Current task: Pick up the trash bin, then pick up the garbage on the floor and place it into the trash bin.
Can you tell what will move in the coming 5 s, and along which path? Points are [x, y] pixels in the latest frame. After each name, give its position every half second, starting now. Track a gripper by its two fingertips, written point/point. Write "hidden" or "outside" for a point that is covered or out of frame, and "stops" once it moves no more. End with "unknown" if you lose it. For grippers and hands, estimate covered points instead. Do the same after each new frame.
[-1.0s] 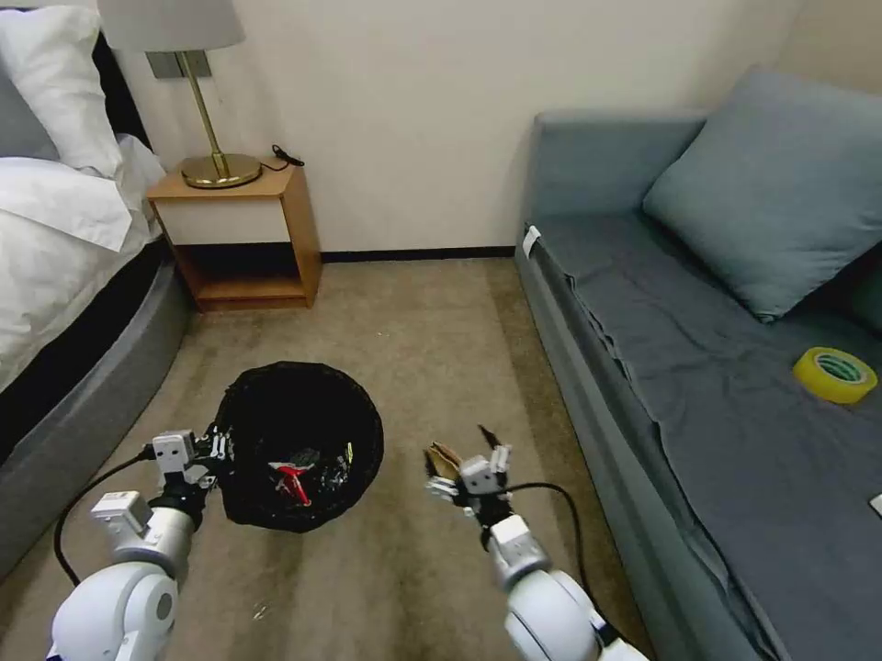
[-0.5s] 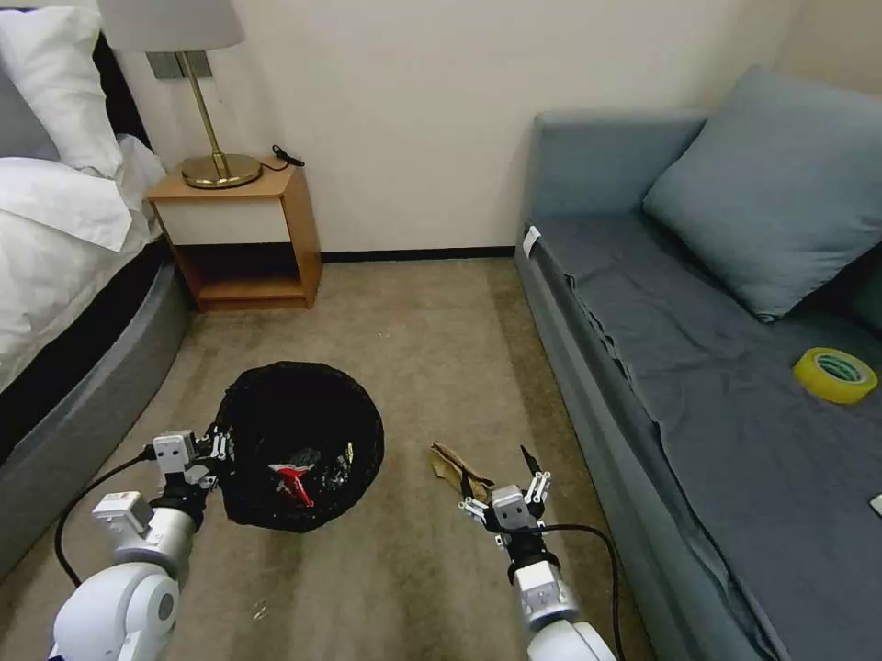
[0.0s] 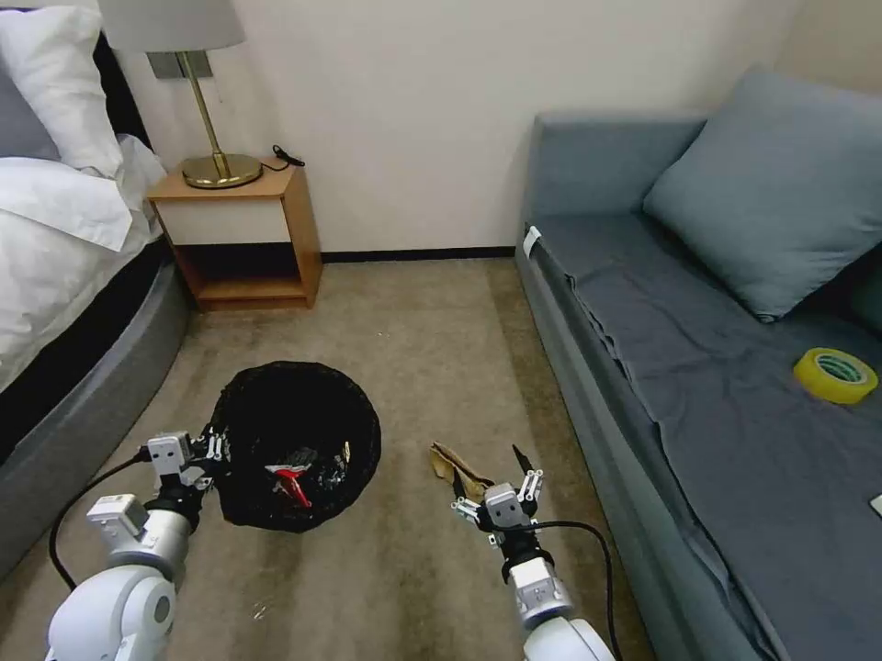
trash bin with black liner: [295, 445] [288, 444] [283, 442] [280, 441] [278, 442] [278, 444] [274, 446] [267, 448] [263, 450] [266, 452] [285, 456]
crumpled brown paper: [460, 472] [460, 472] [460, 481] [460, 496] [460, 508] [460, 512] [460, 512] [460, 512] [459, 514] [462, 519] [478, 452]
robot's left gripper: [225, 418]/[228, 417] [217, 416]/[220, 416] [212, 415]/[215, 415] [209, 414]/[212, 414] [206, 413]/[209, 413] [207, 416]/[210, 416] [199, 417]/[202, 416] [199, 417]/[202, 416] [193, 423]/[196, 423] [195, 425]/[198, 425] [215, 426]/[218, 426]
robot's right gripper: [516, 450]/[457, 472] [507, 449]/[449, 473] [503, 449]/[446, 473] [502, 449]/[444, 473] [486, 452]/[433, 480] [473, 470]/[440, 507] [451, 477]/[419, 508] [473, 485]/[441, 514] [470, 506]/[449, 526] [464, 517]/[460, 521] [487, 462]/[487, 462]

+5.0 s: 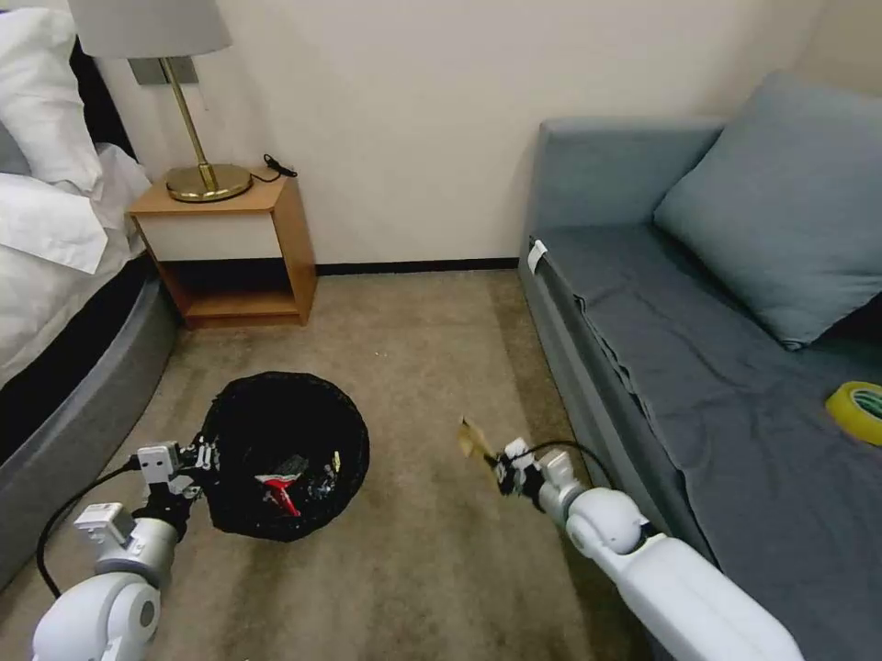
trash bin with black liner: [285, 456] [316, 467] [336, 474] [338, 476] [336, 486] [334, 494] [331, 491] stops
crumpled brown paper: [478, 452] [419, 391] [296, 450] [310, 494] [316, 504] [321, 510] [323, 505] stops
robot's left gripper: [215, 426]/[218, 426] [251, 437]/[254, 437] [272, 441]/[275, 440] [272, 443]/[274, 443] [274, 450]/[276, 450] [272, 477]/[275, 476] [259, 488]/[276, 482] [208, 462]/[262, 458] [246, 457]/[314, 464] [241, 473]/[311, 473] [252, 465]/[323, 460]
robot's right gripper: [487, 462]/[487, 462] [418, 402]/[418, 402] [306, 459]/[306, 459] [325, 478]/[312, 492] [402, 439]/[364, 472] [502, 398]/[450, 427] [516, 403]/[460, 429] [541, 407]/[483, 431] [584, 404]/[517, 420] [596, 412]/[526, 425] [594, 418]/[524, 430]

